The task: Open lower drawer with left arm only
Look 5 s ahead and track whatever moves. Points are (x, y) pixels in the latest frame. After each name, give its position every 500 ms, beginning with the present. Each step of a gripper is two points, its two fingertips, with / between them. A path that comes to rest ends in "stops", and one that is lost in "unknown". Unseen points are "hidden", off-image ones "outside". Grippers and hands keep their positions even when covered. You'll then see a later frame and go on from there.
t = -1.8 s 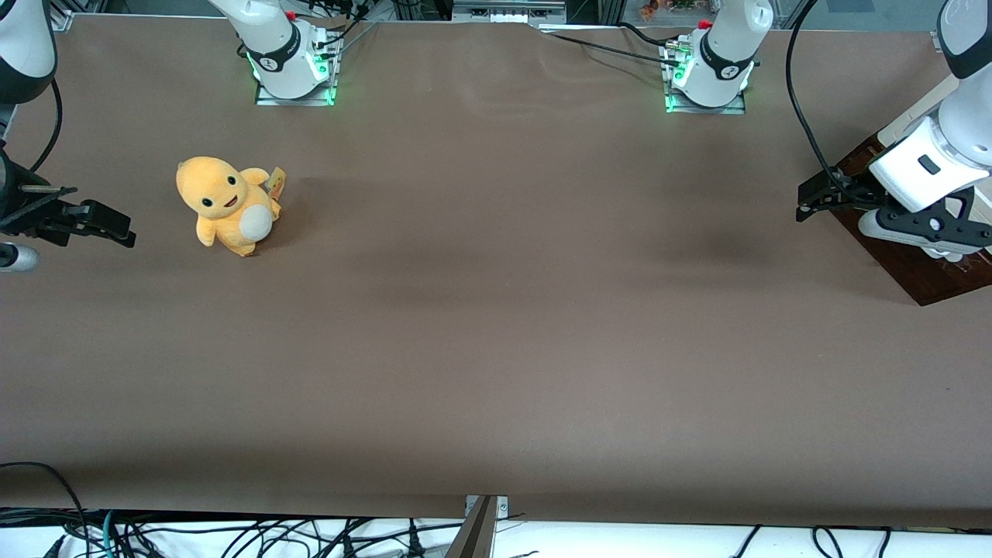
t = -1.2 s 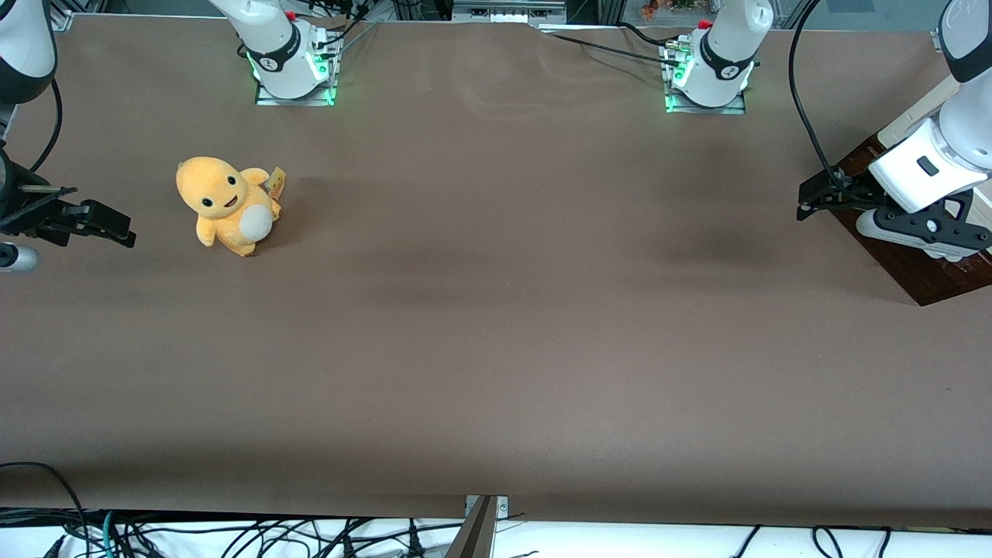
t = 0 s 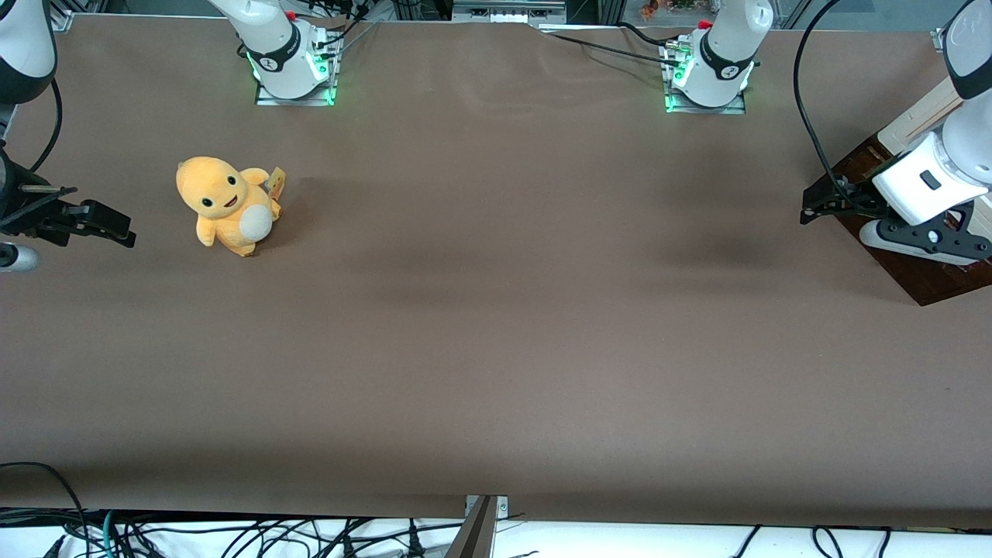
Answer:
gripper: (804, 220)/(862, 232) (812, 226)/(871, 236) (834, 251)/(899, 244) (828, 254)/(883, 233) (836, 240)/(874, 213) (868, 239)/(899, 219) (879, 237)/(906, 222) (896, 225)/(917, 214) (902, 221)/(909, 216) (901, 221)/(908, 218) (882, 233)/(889, 229)

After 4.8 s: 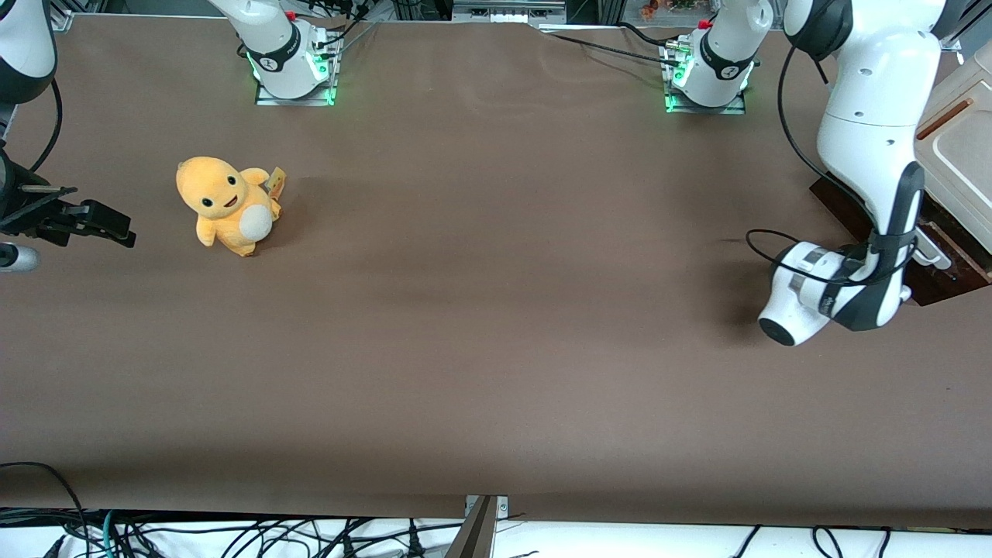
dark wooden lower drawer with white handle: (947, 205) (940, 210) (933, 215) stops
gripper: (892, 227)/(899, 223) (880, 235)/(887, 231) (880, 238)/(887, 234) (877, 240)/(884, 237) (864, 250)/(895, 234) (836, 261)/(880, 246) (795, 257)/(850, 242) (782, 244)/(841, 228) (796, 221)/(855, 221) (781, 207)/(841, 209) (784, 204)/(844, 206)

